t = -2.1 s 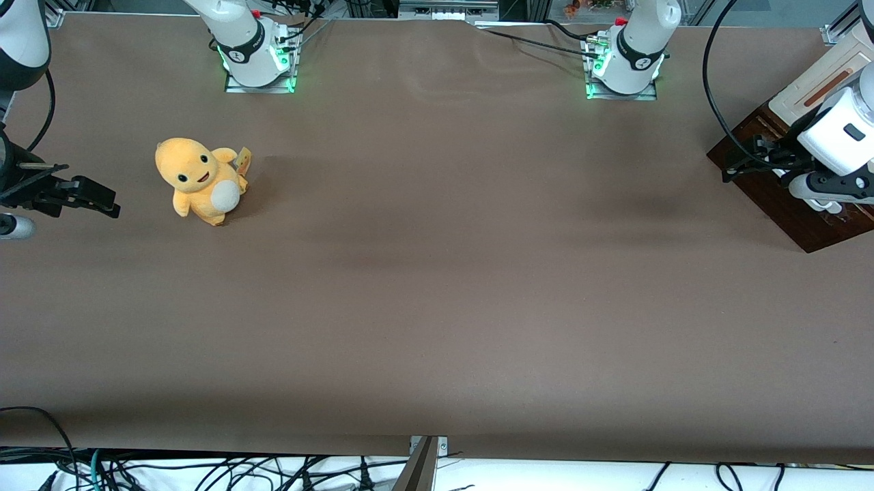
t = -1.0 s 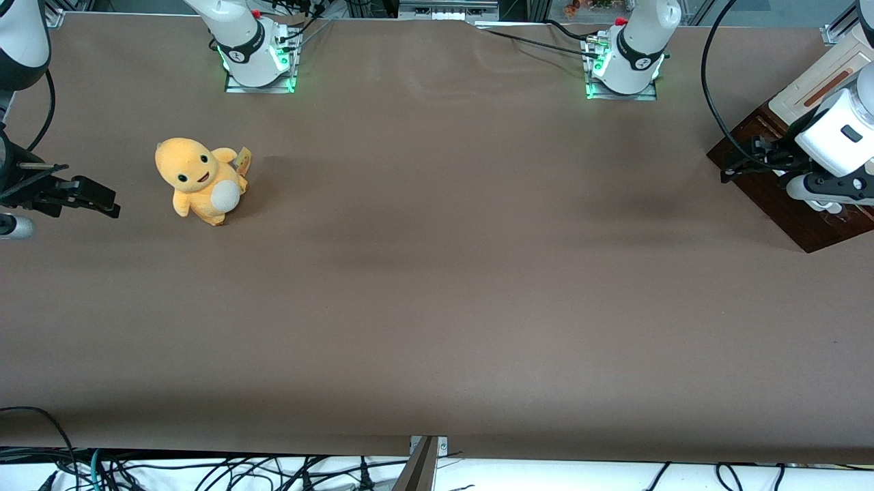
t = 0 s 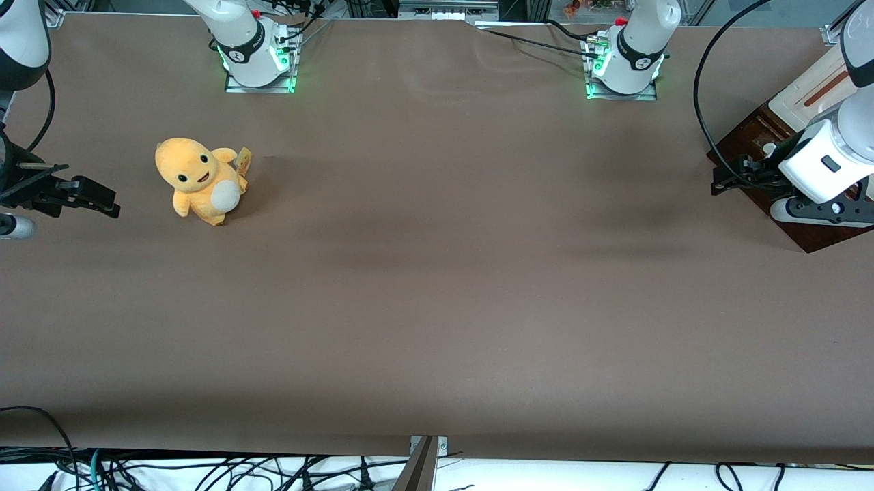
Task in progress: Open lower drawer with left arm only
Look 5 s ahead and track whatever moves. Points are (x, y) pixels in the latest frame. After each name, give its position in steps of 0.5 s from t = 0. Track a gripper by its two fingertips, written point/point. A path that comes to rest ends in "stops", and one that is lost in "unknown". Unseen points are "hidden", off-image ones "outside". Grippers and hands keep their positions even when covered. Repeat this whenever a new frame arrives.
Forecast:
gripper: (714, 190)/(767, 194) (717, 182)/(771, 177) (722, 177)/(776, 165) (728, 190)/(771, 174) (748, 194)/(782, 180) (762, 186)/(794, 170) (781, 181)/(806, 167) (788, 179)/(806, 169) (790, 178)/(802, 171) stops

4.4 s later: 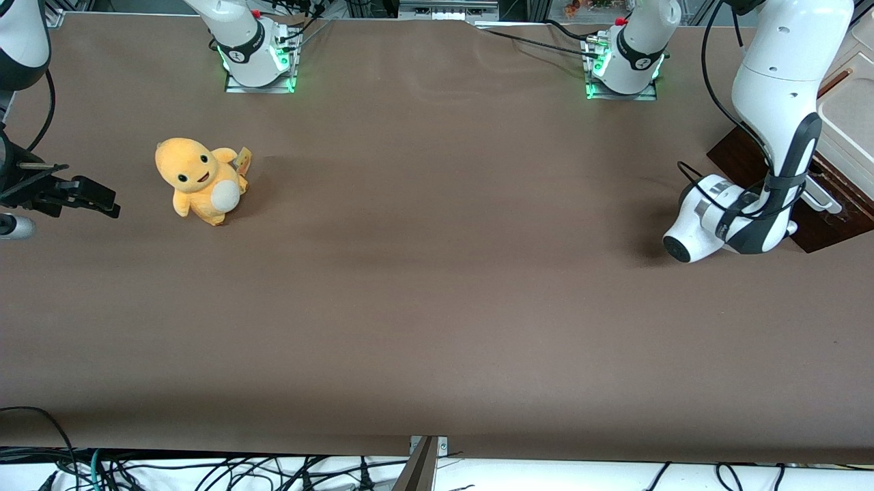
lower wooden drawer with white handle: (822, 169) (822, 170) (821, 171) (819, 172) (814, 177) (808, 181) (806, 184) (803, 185) stops
gripper: (792, 177)/(798, 174) (792, 178)/(798, 174) (790, 180)/(796, 176) (789, 181)/(795, 177) (780, 189)/(786, 185) (776, 192)/(782, 188) (774, 194)/(780, 190) (770, 196)/(776, 192) stops

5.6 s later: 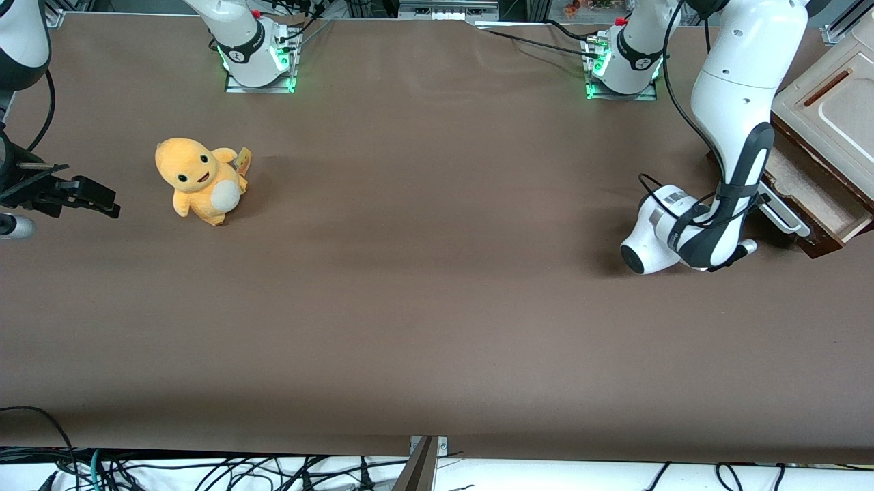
gripper: (762, 199)/(767, 195) (760, 200)/(766, 196) (751, 205)/(776, 189) (743, 206)/(772, 188) (703, 198)/(738, 176) (692, 187)/(738, 166) (727, 152)/(786, 142) (714, 156)/(767, 161) (697, 167)/(750, 173) (711, 165)/(765, 170) (714, 165)/(768, 170)

